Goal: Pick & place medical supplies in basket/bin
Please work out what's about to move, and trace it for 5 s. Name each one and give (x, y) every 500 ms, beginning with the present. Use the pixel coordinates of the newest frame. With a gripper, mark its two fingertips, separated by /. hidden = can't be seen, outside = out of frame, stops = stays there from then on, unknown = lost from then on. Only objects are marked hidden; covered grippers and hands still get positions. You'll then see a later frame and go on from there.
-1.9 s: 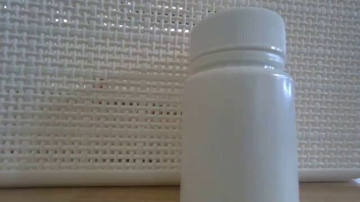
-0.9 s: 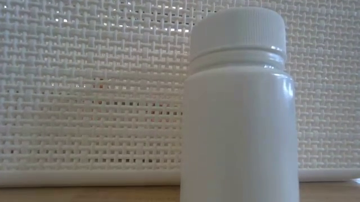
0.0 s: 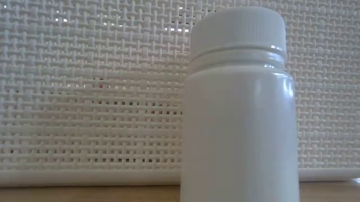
white woven plastic basket: (177, 91) (177, 91) (177, 91) (177, 91) (177, 91) (177, 91) (177, 91) (177, 91) (171, 88) (162, 84) (157, 83)
black robot gripper: outside outside outside outside outside outside outside outside outside (216, 0)/(271, 15) (205, 0)/(274, 30)

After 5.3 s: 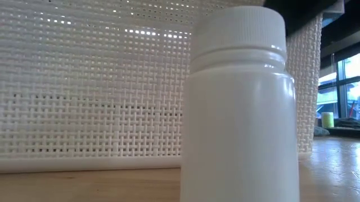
white pill bottle: (239, 112) (237, 111) (220, 111) hidden hidden hidden hidden hidden hidden hidden hidden
white woven plastic basket: (157, 83) (157, 83) (157, 83) (157, 83) (157, 83) (157, 83) (153, 82) (149, 81) stops
black robot gripper: (197, 0)/(279, 40) (176, 66)/(291, 91) (177, 68)/(272, 91) outside outside outside outside outside (119, 65)/(157, 64) (116, 65)/(159, 64) (120, 67)/(165, 66)

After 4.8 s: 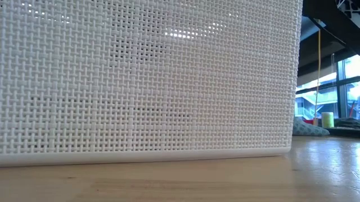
black robot gripper: (115, 65)/(160, 64) (126, 70)/(172, 69) (126, 77)/(175, 75) (126, 70)/(174, 72) (125, 63)/(173, 69) (127, 41)/(169, 52) outside outside outside outside outside

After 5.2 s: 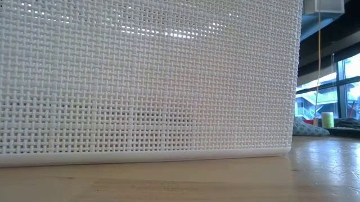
white Vakly gauze packet: hidden hidden hidden hidden hidden hidden hidden hidden hidden (340, 135) (330, 135)

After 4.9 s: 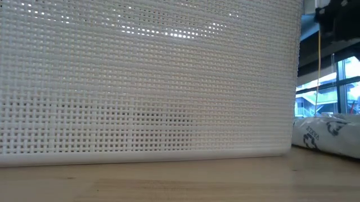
white woven plastic basket: (147, 80) (147, 80) (147, 80) (147, 80) (147, 80) (147, 80) (147, 80) (145, 80) (143, 80) (141, 80) (135, 81)
white Vakly gauze packet: (330, 135) (330, 135) (330, 135) (330, 135) (330, 135) (330, 136) (330, 136) (328, 134) (326, 132) (324, 131) (322, 88)
black robot gripper: outside outside outside outside outside outside (347, 107)/(357, 113) (337, 103)/(349, 110) (324, 98)/(338, 106) (316, 97)/(331, 105) (307, 65)/(323, 72)

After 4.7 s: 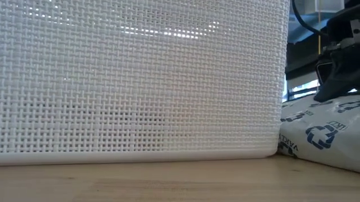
white woven plastic basket: (141, 80) (132, 82) (132, 82) (132, 82) (132, 82) (131, 82) (127, 80) stops
white Vakly gauze packet: (323, 131) (321, 59) hidden hidden hidden hidden hidden hidden hidden hidden hidden
black robot gripper: (316, 99)/(331, 105) (301, 42)/(318, 49) outside outside outside (155, 60)/(176, 58) (146, 81)/(175, 81) (144, 82)/(178, 82) (147, 77)/(175, 80) (143, 31)/(166, 28) outside

